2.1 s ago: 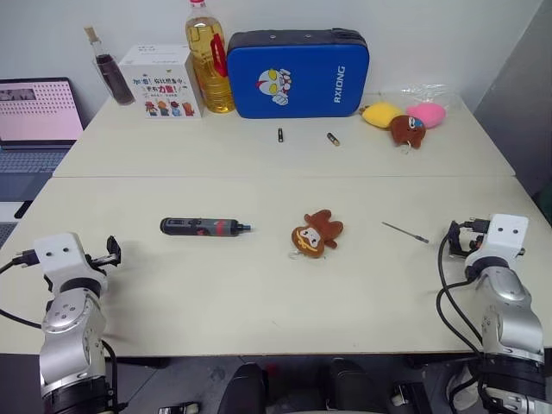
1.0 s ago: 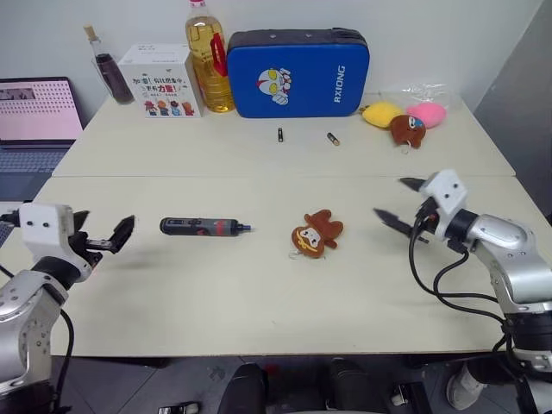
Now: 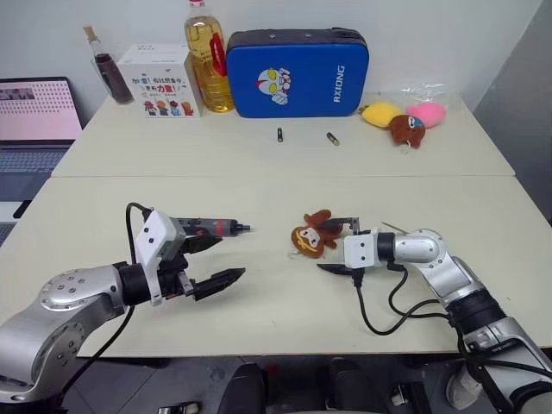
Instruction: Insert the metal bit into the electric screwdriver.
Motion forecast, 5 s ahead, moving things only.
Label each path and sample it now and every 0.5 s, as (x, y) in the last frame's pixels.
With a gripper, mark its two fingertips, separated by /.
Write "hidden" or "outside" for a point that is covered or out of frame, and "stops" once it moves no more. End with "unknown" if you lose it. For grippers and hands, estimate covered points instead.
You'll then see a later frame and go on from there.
brown monkey plush toy: (317, 234) (314, 232) (313, 229) (329, 184) (355, 136) (365, 160) (362, 163) stops
left gripper: (223, 239)/(246, 269) (226, 238)/(249, 268) (226, 235)/(251, 265) (230, 215)/(258, 245) (238, 199)/(267, 227) (232, 202)/(262, 230) (216, 193)/(239, 227) (204, 189)/(218, 228) (207, 207)/(206, 244) (208, 218)/(210, 253) (221, 217)/(223, 247)
right gripper: (317, 226)/(317, 265) (310, 220)/(310, 254) (307, 216)/(308, 243) (329, 178)/(328, 192) (352, 128)/(350, 142) (363, 148)/(356, 162) (364, 145)/(351, 166) (356, 157)/(338, 185) (318, 214)/(302, 252) (309, 223)/(293, 262) (310, 226)/(294, 264)

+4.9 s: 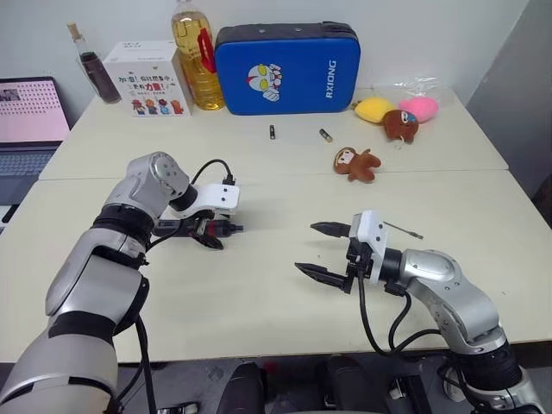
dark gray electric screwdriver: (204, 227) (197, 228) (196, 233) (279, 168) (296, 168) (294, 190) (295, 201) (292, 200) (289, 198) (289, 198) (293, 196)
long thin metal bit: (406, 232) (406, 232) (406, 232) (406, 232) (406, 232) (406, 232) (406, 232) (406, 232) (405, 230) (376, 194) (319, 117)
left gripper: (221, 216)/(223, 248) (222, 221)/(223, 240) (223, 220)/(226, 237) (284, 138)/(300, 149) (292, 138)/(313, 145) (289, 163)/(309, 170) (289, 174)/(310, 181) (285, 175)/(307, 181) (279, 172)/(301, 177) (281, 171)/(302, 176) (287, 169)/(308, 175)
right gripper: (310, 226)/(294, 264) (310, 226)/(295, 265) (305, 210)/(289, 253) (327, 146)/(300, 188) (357, 154)/(332, 190) (394, 188)/(380, 219) (408, 214)/(400, 241) (405, 219)/(401, 235) (403, 225)/(401, 229) (374, 190)/(372, 194) (318, 114)/(316, 119)

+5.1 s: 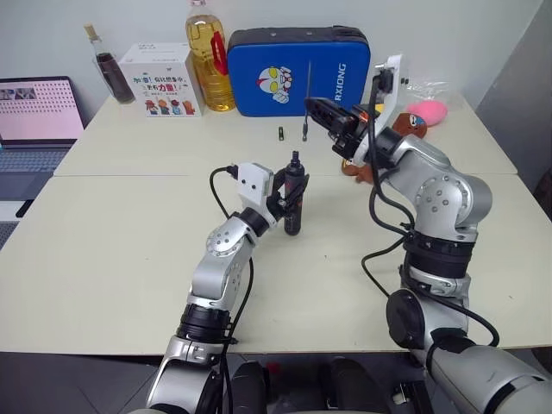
dark gray electric screwdriver: (294, 196) (293, 191) (295, 172) (298, 179) stops
long thin metal bit: (307, 102) (305, 97) (317, 71) (312, 96) (310, 102) (309, 99) (305, 100) stops
left gripper: (288, 168)/(309, 174) (288, 164)/(308, 170) (289, 144)/(309, 149) (293, 153)/(312, 156) stops
right gripper: (307, 99)/(304, 103) (306, 94)/(302, 97) (319, 70)/(314, 72) (314, 94)/(309, 97) (312, 100)/(308, 103) (311, 97)/(307, 100) (307, 97)/(303, 100) stops

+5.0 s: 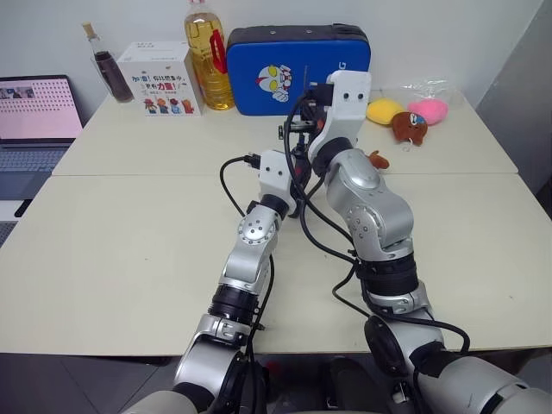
long thin metal bit: (304, 103) (305, 104) (306, 105) (306, 107) (303, 108) (302, 108) (304, 108) (310, 110) (313, 112) (306, 107) (306, 108)
right gripper: (305, 101)/(301, 103) (307, 103)/(303, 105) (308, 103)/(304, 106) (308, 108)/(304, 110) (305, 111)/(300, 113) (304, 113)/(299, 116) (306, 116)/(302, 118) (310, 116)/(306, 119) (314, 117)/(309, 119) (309, 115)/(304, 117) (308, 116)/(303, 119)

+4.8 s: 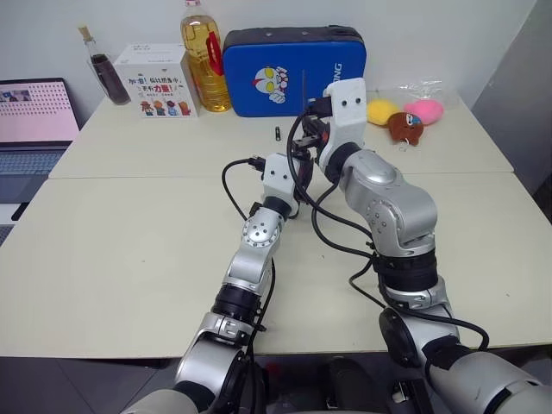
dark gray electric screwdriver: (298, 181) (298, 181) (298, 182) (297, 183) (297, 184) (296, 182) (283, 184) (254, 198) (225, 211) (221, 216) (223, 216)
long thin metal bit: (304, 107) (307, 110) (313, 113) (312, 114) (316, 120) (316, 119) (310, 128) (293, 158) (276, 187) (276, 203) (279, 207)
left gripper: (294, 154)/(313, 159) (294, 155)/(313, 160) (295, 157)/(314, 165) (295, 158)/(314, 166) (295, 159)/(314, 166) (295, 157)/(314, 165) (286, 161)/(303, 170) (264, 178)/(277, 191) (242, 194)/(250, 211) (244, 204)/(251, 223) (248, 200)/(255, 227)
right gripper: (307, 116)/(303, 118) (309, 117)/(304, 120) (313, 119)/(309, 122) (313, 121)/(308, 123) (314, 134)/(308, 135) (317, 136)/(305, 140) (334, 143)/(313, 152) (339, 171)/(323, 186) (344, 198)/(332, 220) (348, 211)/(337, 234) (352, 212)/(340, 234)

